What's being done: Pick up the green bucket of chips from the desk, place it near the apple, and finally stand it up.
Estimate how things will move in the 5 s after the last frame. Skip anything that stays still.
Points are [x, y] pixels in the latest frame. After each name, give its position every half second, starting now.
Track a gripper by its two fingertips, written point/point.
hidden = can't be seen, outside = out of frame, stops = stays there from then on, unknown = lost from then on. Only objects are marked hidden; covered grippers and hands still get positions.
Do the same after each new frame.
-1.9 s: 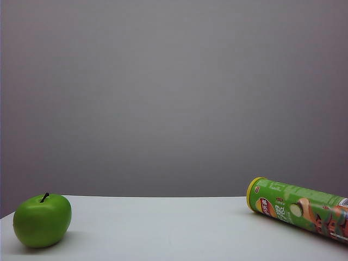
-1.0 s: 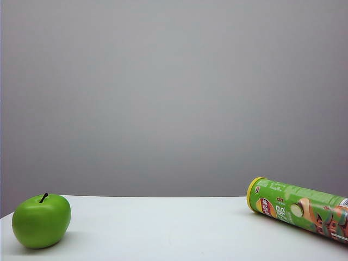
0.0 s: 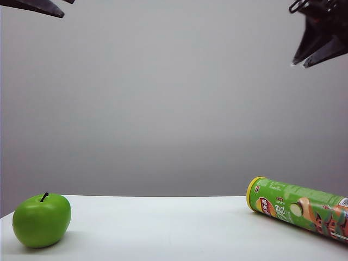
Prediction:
green chip can with yellow lid: [308, 210] [308, 210] [308, 210] [309, 210] [307, 210] [306, 210] [300, 208] [231, 139] [152, 128] [127, 140] [116, 167]
robot's left gripper: [66, 17]/[75, 4] [67, 66]/[90, 40] [88, 73]/[111, 47] [96, 79]/[119, 52] [97, 78]/[120, 52] [97, 78]/[120, 52] [96, 80]/[119, 53] [83, 73]/[109, 53] [35, 41]/[62, 17] [20, 50]/[47, 23] [25, 52]/[49, 24]
robot's right gripper: [292, 62]/[303, 65] [284, 112]/[312, 120] [288, 174]/[316, 178] [276, 187]/[299, 186] [280, 204]/[304, 205] [266, 216]/[290, 214] [266, 210]/[283, 209] [199, 124]/[213, 135] [123, 94]/[133, 105] [103, 109]/[122, 114] [94, 134]/[116, 138]

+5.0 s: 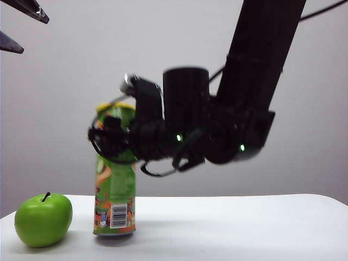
green chip can with yellow lid: [115, 169] [109, 172] [110, 171] [117, 173] [125, 176] [128, 177] stops
robot's left gripper: [25, 54]/[49, 25] [25, 78]/[49, 48] [26, 77]/[50, 46] [28, 75]/[51, 43] [30, 74]/[51, 40] [31, 72]/[52, 38] [27, 74]/[48, 37] outside outside outside outside
robot's right gripper: [96, 138]/[118, 142] [86, 141]/[109, 145] [84, 147]/[121, 153] [86, 164]/[126, 169] [103, 155]/[143, 161] [112, 153]/[153, 161] [167, 93]/[204, 114] [246, 53]/[279, 73] [300, 21]/[324, 27] outside outside

